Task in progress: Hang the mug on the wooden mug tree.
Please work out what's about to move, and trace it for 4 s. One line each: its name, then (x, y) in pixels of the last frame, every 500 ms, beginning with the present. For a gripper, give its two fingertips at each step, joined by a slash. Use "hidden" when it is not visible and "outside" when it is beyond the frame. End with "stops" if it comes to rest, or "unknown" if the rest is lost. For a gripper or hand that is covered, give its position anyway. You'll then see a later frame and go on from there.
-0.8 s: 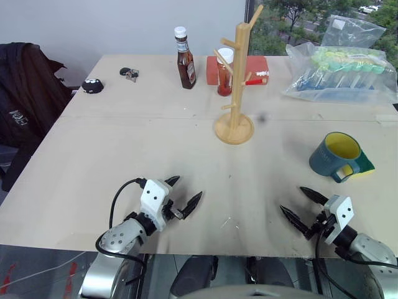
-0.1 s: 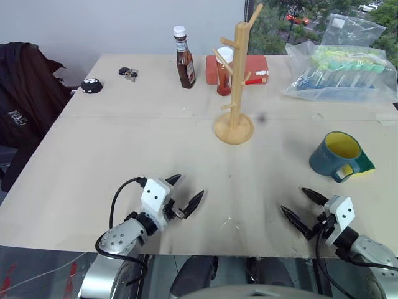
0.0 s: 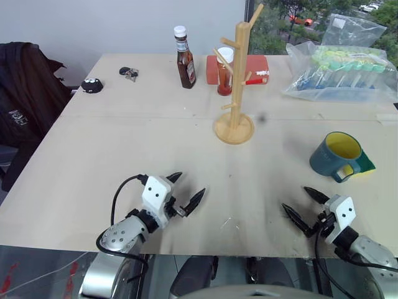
blue mug with yellow interior: (335, 156) (332, 158) (329, 159) (328, 161) (299, 128) (280, 94) (264, 98) (249, 102) (236, 103)
left gripper: (183, 172)/(206, 188) (203, 167)/(222, 190) (224, 162)/(238, 193) (239, 159)/(250, 194) (214, 134)/(235, 157) (194, 114)/(224, 129) (195, 115)/(225, 130) (196, 115)/(227, 131) (192, 130)/(220, 145)
right gripper: (303, 186)/(282, 203) (321, 178)/(303, 191) (338, 171)/(325, 178) (352, 164)/(343, 168) (315, 117)/(311, 122) (293, 69)/(291, 79) (280, 58)/(278, 79) (266, 47)/(264, 79) (275, 42)/(269, 80)

